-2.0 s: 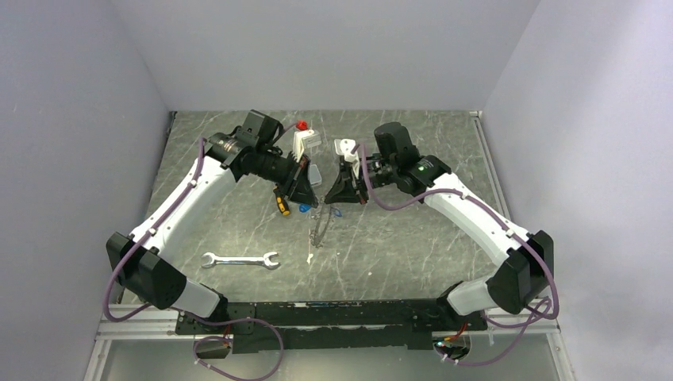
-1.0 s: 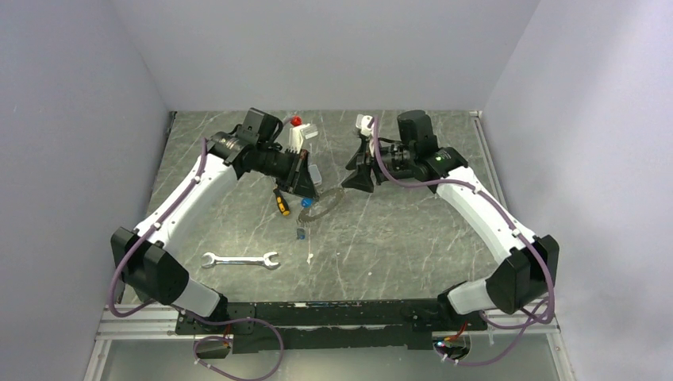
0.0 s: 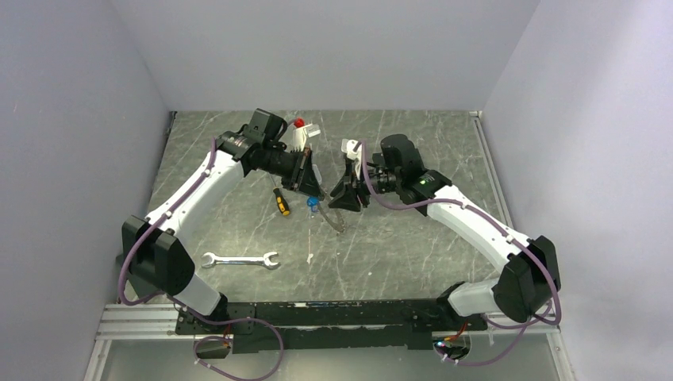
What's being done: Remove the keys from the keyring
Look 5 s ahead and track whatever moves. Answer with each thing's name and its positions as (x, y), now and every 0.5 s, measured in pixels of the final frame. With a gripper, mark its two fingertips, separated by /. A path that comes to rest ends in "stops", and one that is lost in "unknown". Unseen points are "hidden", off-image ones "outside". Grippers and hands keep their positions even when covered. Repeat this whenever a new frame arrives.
key with blue and white tag: (312, 211) (311, 206) (310, 205) (312, 206) (304, 234) stops
robot's right gripper: (329, 204)/(330, 195) (329, 193)/(331, 185) (334, 198)/(337, 186) (327, 200)/(328, 191) (335, 201)/(337, 192) (340, 198)/(343, 189) (333, 201)/(335, 191) (324, 203)/(326, 192) (323, 197)/(325, 188) (323, 194)/(323, 193) (323, 194)/(323, 194)

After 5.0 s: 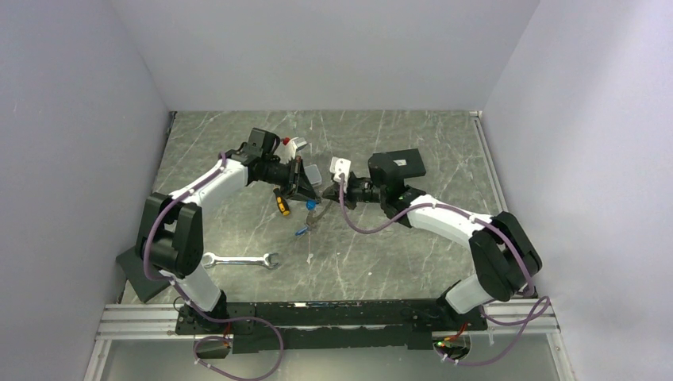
key with blue and white tag: (301, 232) (302, 233) (302, 232) (302, 236) (303, 233) (299, 231) (298, 230) (298, 221) (300, 211) stops

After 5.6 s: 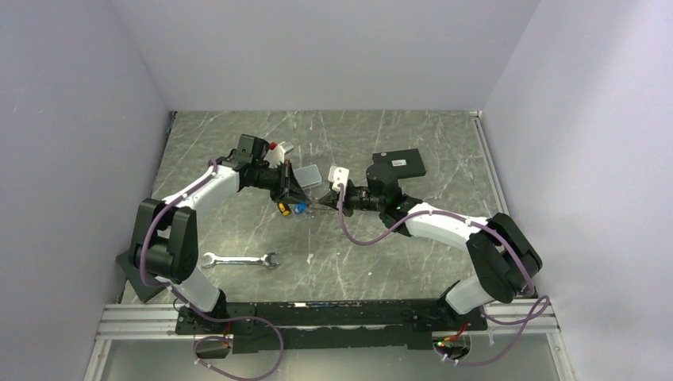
large metal keyring: (321, 206) (322, 207) (321, 209) (310, 211) (315, 214) (310, 216) stops
key with blue and white tag: (306, 213) (307, 212) (304, 215) (285, 224) (291, 228) stops
robot's right gripper: (320, 201)/(320, 201) (321, 206)/(322, 201) (320, 210)/(322, 202) (317, 208)/(321, 196) (322, 211)/(325, 200) (323, 203)/(328, 189) (317, 212)/(320, 198) (310, 205)/(314, 192) stops

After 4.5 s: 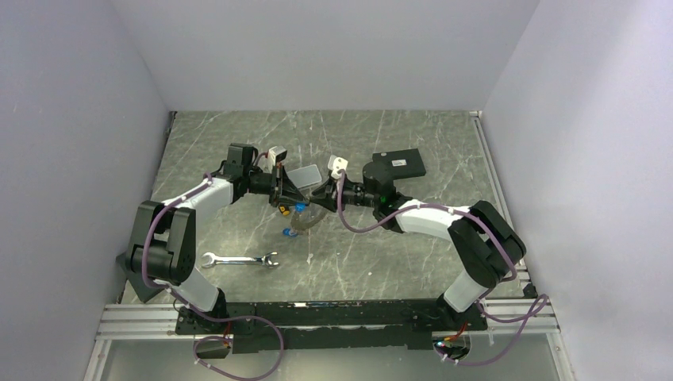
large metal keyring: (309, 216) (309, 216) (307, 216) (304, 215) (301, 215) (306, 217) (307, 216) (308, 216) (311, 215) (321, 210) (344, 213)
key with blue and white tag: (289, 232) (289, 232) (289, 232) (288, 231) (289, 233) (297, 239) (297, 239) (297, 239) (298, 239) (307, 234) (329, 236)
robot's right gripper: (310, 199)/(312, 193) (308, 200)/(311, 192) (307, 200)/(308, 195) (307, 198)/(307, 197) (306, 197)/(306, 197) (308, 199)/(308, 199) (308, 199)/(308, 199) (309, 198)/(309, 198) (312, 196)/(312, 196) (324, 191)/(324, 191) (348, 195)/(348, 195)

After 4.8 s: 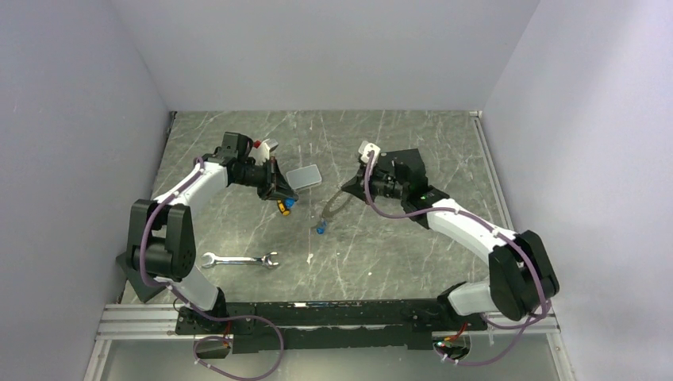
large metal keyring: (334, 205) (360, 224) (375, 234) (373, 226) (370, 221) stops
key with solid blue tag: (289, 202) (290, 202) (290, 203) (288, 205) (293, 214) (302, 222) (312, 223) (314, 219) stops
key with blue and white tag: (320, 228) (345, 249) (365, 258) (360, 254) (356, 247) stops
robot's left gripper: (298, 198)/(298, 198) (298, 198)/(298, 198) (298, 198)/(298, 198) (298, 200)/(298, 200) (300, 209)/(300, 209) (309, 223)/(309, 223) (320, 219)/(320, 219) (319, 217)/(320, 217) (314, 214)/(324, 217) (286, 180)/(308, 184) (242, 175)/(266, 176)
robot's right gripper: (341, 187)/(341, 187) (360, 205)/(360, 205) (382, 220)/(382, 220) (364, 206)/(365, 206) (355, 200)/(358, 196) (362, 187)/(377, 173) (371, 190)/(389, 172) (371, 191)/(389, 173) (369, 192)/(387, 175) (369, 193)/(388, 177) (379, 189)/(399, 176)

